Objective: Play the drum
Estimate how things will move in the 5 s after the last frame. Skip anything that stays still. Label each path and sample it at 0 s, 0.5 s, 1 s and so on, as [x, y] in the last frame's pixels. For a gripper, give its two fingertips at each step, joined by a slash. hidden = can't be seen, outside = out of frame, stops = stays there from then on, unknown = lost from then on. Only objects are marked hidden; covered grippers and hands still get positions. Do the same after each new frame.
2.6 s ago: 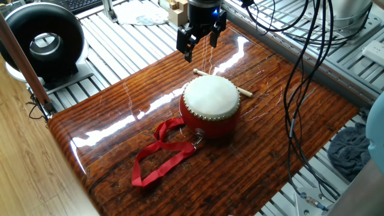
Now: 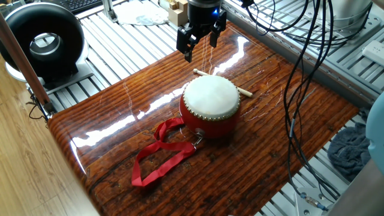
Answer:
gripper: [189, 60]/[212, 47] [189, 60]/[212, 47] [189, 60]/[212, 47] [200, 55]/[201, 55] [200, 49]/[200, 49] [205, 45]/[206, 45] [210, 42]/[211, 42] [216, 47]/[216, 47] [217, 51]/[217, 50] [217, 50]/[217, 50] [224, 46]/[224, 46]

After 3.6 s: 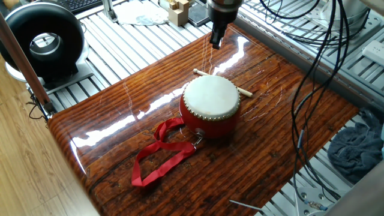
gripper: [216, 48]/[216, 48] [217, 51]/[217, 51] [217, 50]/[217, 49] [227, 45]/[227, 45] [230, 45]/[230, 45] [233, 53]/[233, 52] [227, 62]/[227, 60] [226, 65]/[227, 62] [224, 70]/[226, 66] [220, 74]/[224, 69] [217, 78]/[221, 72]

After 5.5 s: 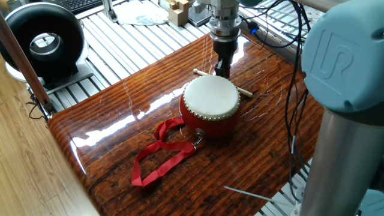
wooden drumstick: [223, 83] [223, 83] [223, 83] [222, 83] [222, 81] [219, 74] [214, 67] [207, 63] [201, 62] stops
gripper: [222, 83]/[225, 77] [228, 86]/[231, 80] [233, 89]/[236, 83] [236, 91]/[238, 86] [235, 89]/[236, 87] [234, 79]/[234, 79] [228, 70]/[229, 70] [222, 64]/[222, 64] [217, 62]/[216, 62] [214, 62]/[214, 61] [215, 57]/[215, 57]

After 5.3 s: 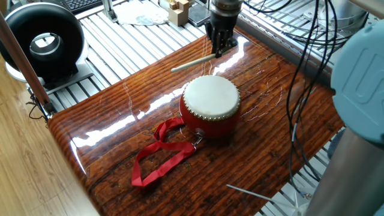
wooden drumstick: [201, 61] [206, 61] [213, 62] [219, 63] [223, 65] [222, 63] [220, 61] [222, 59] [229, 58] [238, 54] [239, 54]
gripper: [216, 56]/[216, 55] [221, 54]/[221, 54] [229, 54]/[229, 54] [237, 56]/[237, 56] [238, 57]/[238, 57] [238, 54]/[238, 54] [233, 51]/[233, 51] [237, 48]/[236, 48] [245, 47]/[245, 47] [255, 40]/[254, 39] [254, 42]/[254, 42]

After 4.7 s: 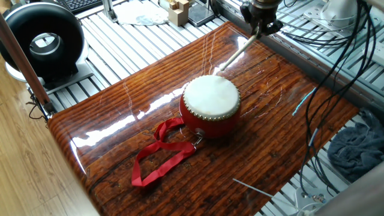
wooden drumstick: [242, 50] [238, 56] [235, 65] [234, 71] [232, 74] [233, 71] [233, 61] [232, 62] [229, 66] [229, 67] [225, 61]
gripper: [257, 36]/[256, 36] [253, 45]/[253, 45] [251, 57]/[250, 56] [250, 65]/[249, 65] [248, 68]/[248, 68] [249, 65]/[248, 65] [248, 58]/[248, 58] [251, 50]/[250, 50] [247, 63]/[247, 63] [246, 65]/[246, 65] [243, 40]/[243, 40]

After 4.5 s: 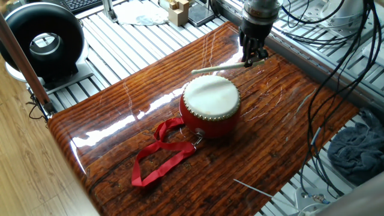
wooden drumstick: [229, 67] [225, 61] [222, 56] [227, 69] [233, 75] [238, 76] [237, 68] [236, 74] [231, 72] [227, 66] [223, 58]
gripper: [246, 64]/[246, 64] [243, 38]/[243, 38] [240, 43]/[240, 43] [242, 66]/[242, 66] [249, 73]/[249, 72] [254, 74]/[254, 74] [254, 62]/[253, 61] [253, 71]/[253, 71] [248, 74]/[248, 74] [244, 70]/[244, 70] [240, 65]/[240, 64]

